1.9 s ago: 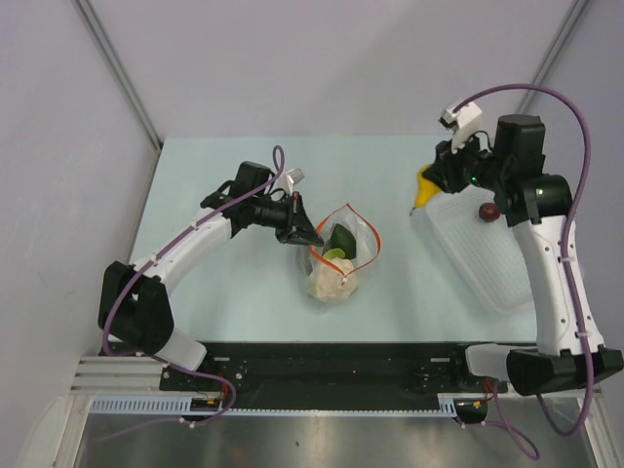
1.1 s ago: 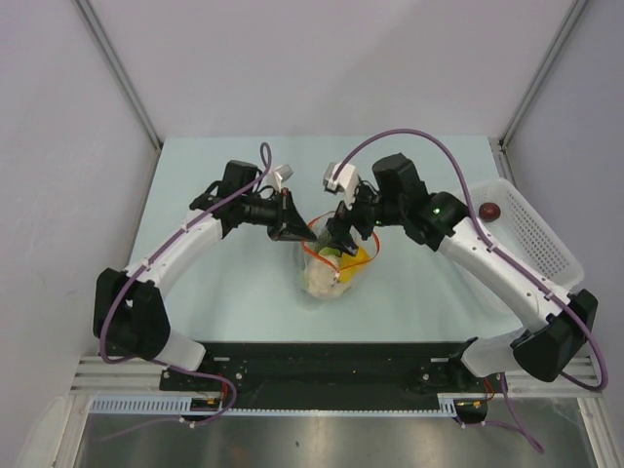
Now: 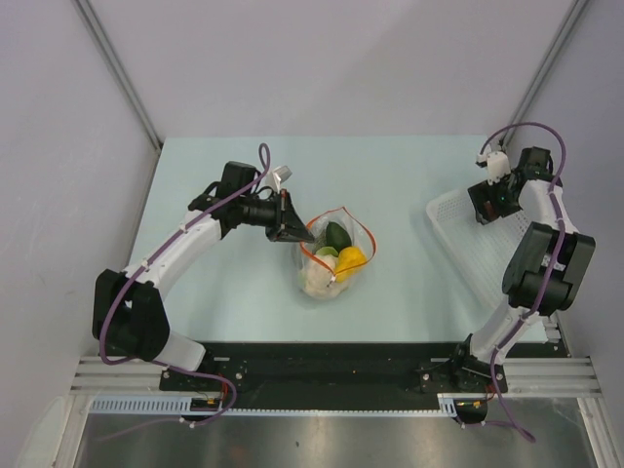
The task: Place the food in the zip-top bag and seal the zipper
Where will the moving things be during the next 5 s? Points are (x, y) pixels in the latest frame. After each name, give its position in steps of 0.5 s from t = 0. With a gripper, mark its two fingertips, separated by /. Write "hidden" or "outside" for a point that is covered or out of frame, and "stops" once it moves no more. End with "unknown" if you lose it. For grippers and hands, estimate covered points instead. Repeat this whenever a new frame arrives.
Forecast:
clear zip-top bag with orange zipper: (334, 254) (332, 254) (331, 255) (331, 255) (331, 256) (331, 256) (330, 258) (330, 269) (330, 275) (328, 276) (326, 262)
yellow pear: (350, 261) (348, 264) (347, 266) (347, 266) (346, 266) (346, 266) (346, 265) (347, 265) (348, 266) (348, 265) (335, 252)
dark red round fruit: (489, 212) (484, 214) (481, 214) (371, 201) (324, 245) (323, 266) (324, 269) (337, 286) (352, 289) (353, 290) (345, 273)
white cauliflower with green leaves: (321, 274) (318, 276) (317, 277) (317, 277) (317, 277) (317, 277) (319, 279) (336, 293) (337, 294) (337, 294) hidden
dark green avocado: (337, 236) (335, 238) (335, 239) (335, 239) (335, 239) (335, 239) (334, 240) (324, 251) (322, 256) hidden (308, 248)
robot's left gripper: (314, 239)/(314, 239) (311, 242)/(311, 242) (310, 244)/(310, 244) (310, 243)/(310, 243) (310, 242)/(310, 242) (309, 243)/(309, 243) (308, 243)/(308, 243) (316, 262)/(318, 262) (299, 241)/(302, 274) (339, 263)/(328, 293) (325, 284)/(325, 284)
robot's right gripper: (478, 219)/(505, 207) (475, 221)/(496, 209) (478, 218)/(489, 212) (374, 195)/(383, 180) (326, 251)/(331, 236) (365, 234)/(386, 214) (362, 247)/(362, 247) (341, 234)/(341, 234) (339, 238)/(339, 238) (334, 241)/(334, 241) (323, 225)/(323, 225)

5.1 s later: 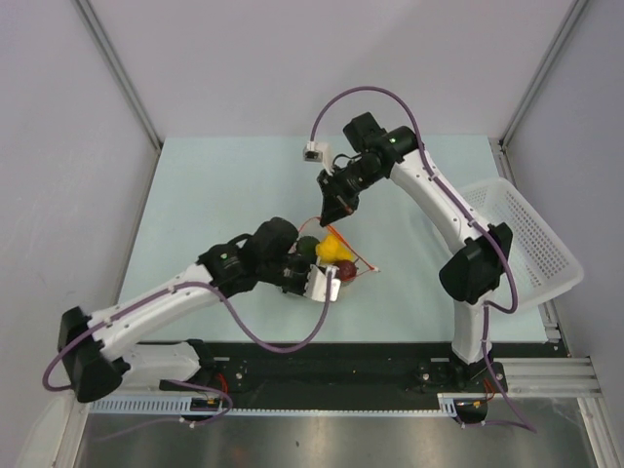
clear zip-top bag with orange zipper: (326, 260) (326, 285) (318, 284) (315, 278) (312, 276) (322, 272) (326, 273) stops
yellow pear: (333, 251) (338, 264) (336, 257) (331, 251) (322, 248) (322, 249) (324, 252) (323, 256) (326, 259) (320, 266) (321, 269)
dark red round fruit: (344, 271) (338, 285) (335, 274) (336, 266) (332, 261) (310, 282) (312, 293) (312, 294) (312, 296) (311, 293) (316, 298)
white cauliflower with green leaves: hidden (331, 301) (327, 293) (328, 288) (327, 285) (343, 280) (345, 283) stops
dark green avocado: (308, 248) (314, 261) (312, 256) (308, 254) (302, 255) (298, 261) (300, 266) hidden hidden hidden hidden
robot's left gripper: (325, 281)/(325, 281) (311, 280)/(311, 280) (309, 262)/(309, 262) (310, 259)/(310, 259) (310, 262)/(310, 262) (285, 249)/(296, 273) (303, 259)/(307, 273) (312, 236)/(317, 257) (320, 238)/(322, 266) (315, 263)/(315, 263) (306, 264)/(306, 283)
robot's right gripper: (322, 224)/(322, 224) (346, 211)/(356, 196) (373, 263)/(383, 240) (358, 281)/(369, 264) (351, 262)/(351, 261) (349, 254)/(349, 253) (352, 258)/(352, 256) stops

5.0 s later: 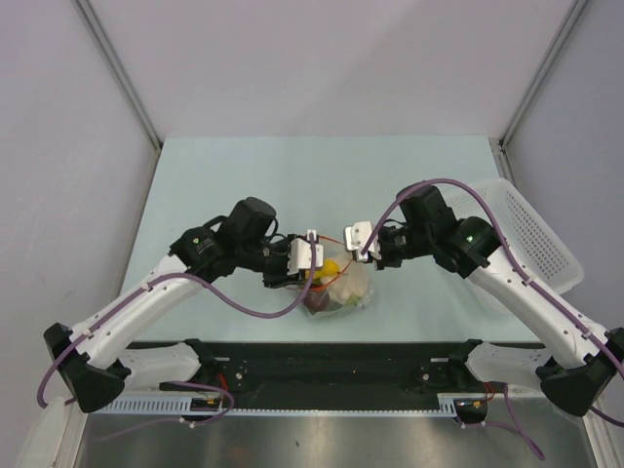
clear zip-top bag with orange zipper: (329, 277) (325, 279) (328, 280) (334, 282) (334, 282) (336, 281) (342, 285) (342, 290) (337, 290) stops
robot's left gripper: (305, 267)/(305, 283) (321, 253)/(319, 281) (311, 271)/(310, 282) (312, 262)/(314, 289) (319, 223)/(327, 266) (342, 253)/(350, 296) (345, 236)/(353, 268) (348, 264)/(348, 264) (334, 261)/(334, 261) stops
robot's right gripper: (355, 257)/(355, 256) (356, 257)/(356, 256) (358, 258)/(358, 256) (358, 259)/(358, 258) (358, 260)/(357, 258) (358, 260)/(358, 259) (359, 262)/(359, 261) (361, 269)/(358, 256) (365, 261)/(369, 241) (353, 267)/(355, 250) (349, 255)/(349, 255)

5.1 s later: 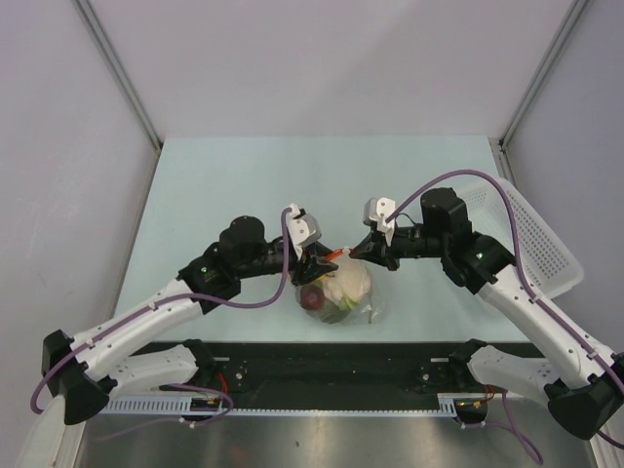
clear zip-top bag with orange zipper: (336, 287) (331, 284) (330, 284) (329, 284) (328, 283) (327, 277) (320, 279) (323, 292) (318, 299) stops
white cauliflower with green leaves: (346, 285) (346, 284) (346, 284) (348, 283) (349, 280) (347, 278) (340, 280) (345, 296) stops
robot's left gripper: (333, 253)/(338, 265) (343, 239)/(347, 262) (347, 247)/(348, 261) (347, 255)/(347, 255) (330, 257)/(330, 257) (304, 266)/(304, 266) (297, 269)/(297, 269) (319, 272)/(319, 272) (319, 274)/(319, 276) (293, 239)/(302, 265) (292, 249)/(301, 272)
robot's right gripper: (349, 254)/(349, 254) (348, 254)/(348, 254) (348, 255)/(348, 255) (351, 255)/(351, 255) (362, 250)/(362, 250) (387, 238)/(387, 238) (377, 259)/(383, 227) (338, 282)/(336, 251) (329, 271)/(329, 271) stops

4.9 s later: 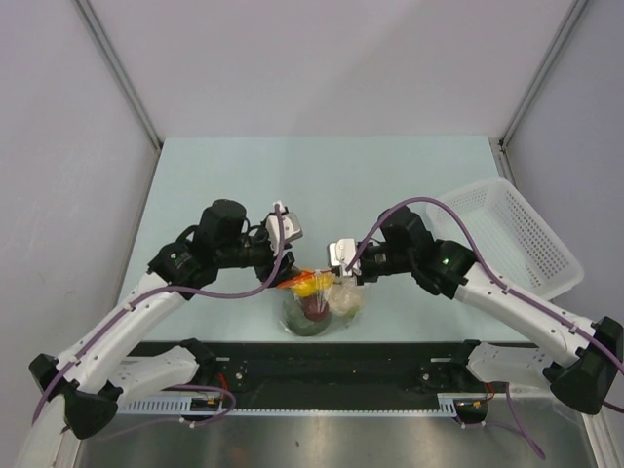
clear zip-top bag with orange zipper: (320, 301) (320, 301) (320, 306) (326, 307) (331, 303) (334, 301) (336, 302) (336, 302) (334, 302) (329, 301) (336, 290)
yellow pear: (311, 284) (312, 284) (327, 288) (332, 291) (329, 288) (329, 287) (330, 287) (330, 287) (329, 287) (329, 286) (337, 278)
dark red round fruit: (315, 307) (316, 308) (326, 313) (336, 316) (329, 314) (324, 314) (326, 314) (329, 313) (331, 313) (329, 313) (337, 307)
white cauliflower with green leaves: (343, 297) (344, 297) (348, 300) (353, 301) (355, 304) (356, 306) (358, 307) (359, 304) (358, 300) (355, 298) (363, 291)
robot's left gripper: (292, 248)/(301, 271) (287, 255)/(296, 279) (304, 260)/(311, 284) (308, 271)/(316, 297) (294, 247)/(299, 266) (323, 276)/(323, 291) (325, 277)/(325, 284) (325, 281)/(325, 281) (324, 282)/(324, 282) (324, 281)/(324, 281) (300, 284)/(300, 284)
robot's right gripper: (331, 270)/(331, 270) (331, 271)/(331, 271) (330, 275)/(330, 275) (333, 281)/(333, 281) (336, 278)/(336, 278) (335, 277)/(335, 277) (336, 277)/(336, 277) (336, 284)/(335, 271) (343, 282)/(342, 258) (347, 273)/(347, 273) (358, 268)/(358, 268)

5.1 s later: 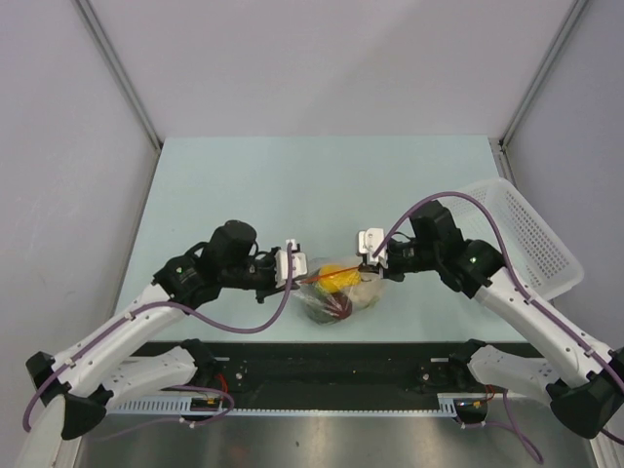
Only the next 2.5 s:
clear zip-top bag with orange zipper: (337, 289) (339, 285) (328, 256) (309, 252) (309, 262) (311, 267)
yellow pear: (338, 277) (339, 268) (330, 240) (311, 260) (310, 282) (311, 289)
dark red round fruit: (338, 306) (338, 296) (327, 266) (309, 272) hidden hidden
white cauliflower with green leaves: (364, 291) (366, 284) (353, 258) (327, 239) (331, 259) (333, 267)
dark green avocado: (314, 284) (314, 276) (305, 249) hidden hidden hidden
robot's left gripper: (298, 285)/(298, 285) (287, 284)/(287, 284) (275, 226)/(275, 226) (271, 265)/(271, 265) (260, 286)/(267, 302) (247, 244)/(264, 277)
robot's right gripper: (359, 267)/(359, 267) (364, 268)/(364, 268) (347, 217)/(347, 217) (325, 262)/(325, 262) (335, 308)/(334, 285) (344, 294)/(354, 254)

